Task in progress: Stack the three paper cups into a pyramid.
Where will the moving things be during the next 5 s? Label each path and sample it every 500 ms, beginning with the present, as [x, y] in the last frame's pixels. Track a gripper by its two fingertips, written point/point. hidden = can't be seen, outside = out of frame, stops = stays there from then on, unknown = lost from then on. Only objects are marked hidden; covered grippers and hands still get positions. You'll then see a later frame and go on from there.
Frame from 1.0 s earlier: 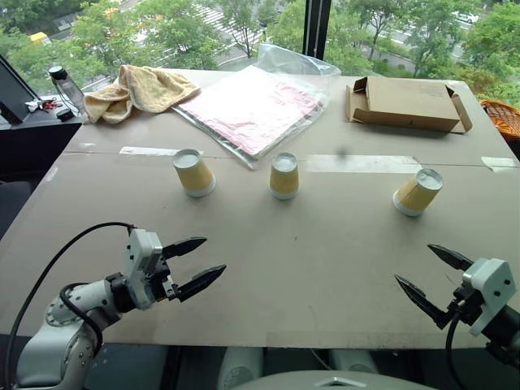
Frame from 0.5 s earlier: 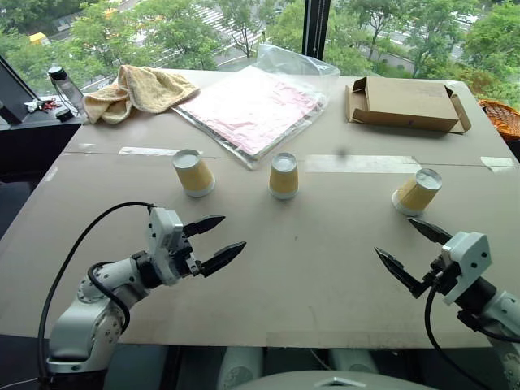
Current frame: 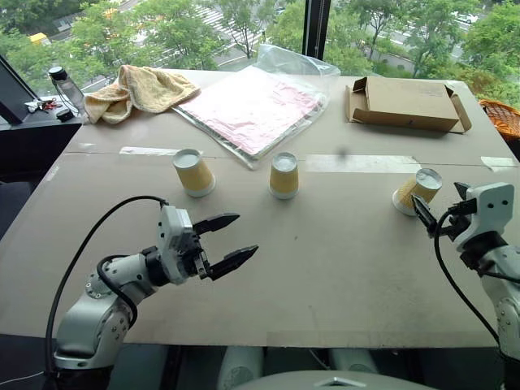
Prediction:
yellow paper cup: [418, 193] [420, 191] [384, 201] [340, 214] [331, 217] stops
yellow paper cup: [284, 176] [284, 176] [284, 176] [284, 176] [285, 177] [287, 177] [288, 178] [287, 195] [286, 203] [280, 201] [290, 210]
left gripper: [240, 215]/[258, 246] [243, 222]/[260, 257] [231, 232]/[248, 266] [217, 240]/[235, 273] [232, 220]/[249, 247] [262, 191]/[276, 210] [291, 161]/[302, 173] [288, 178]/[300, 193] [286, 186]/[298, 203] [280, 183]/[292, 201] [291, 192]/[302, 212]
right gripper: [454, 183]/[411, 193] [443, 177]/[412, 183] [401, 183]/[375, 199] [351, 192]/[326, 219] [359, 203]/[332, 236] [387, 220]/[355, 259] [415, 237]/[379, 283] [427, 233]/[399, 278] [448, 204]/[433, 249] [454, 189]/[453, 249] [451, 206]/[448, 264]

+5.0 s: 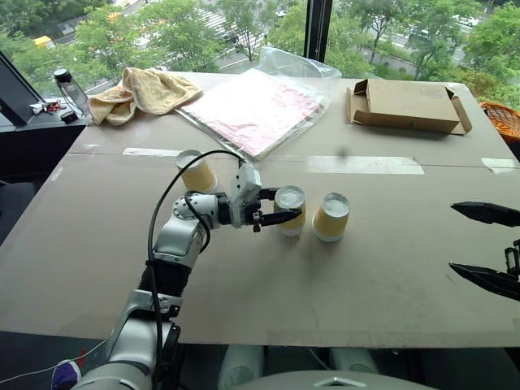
yellow paper cup: [195, 173] [195, 173] [195, 173] [195, 173] [195, 173] [206, 168] [250, 147] [306, 164] [319, 176] [324, 184] [327, 188]
left gripper: [291, 192]/[302, 212] [301, 195]/[312, 220] [276, 158]/[290, 187] [206, 119]/[230, 135] [174, 161]/[196, 175] [197, 153]/[216, 166] [238, 128]/[254, 141] [301, 143]/[314, 161] [298, 152]/[310, 172] [275, 157]/[287, 178] [244, 177]/[258, 196]
right gripper: [451, 206]/[448, 264] [455, 208]/[451, 266] [461, 198]/[455, 256] [454, 186]/[448, 242] [428, 184]/[426, 239] [438, 187]/[432, 241] [456, 197]/[445, 248] [483, 217]/[463, 266] [488, 225]/[464, 272] [481, 222]/[459, 268] [474, 228]/[450, 268]

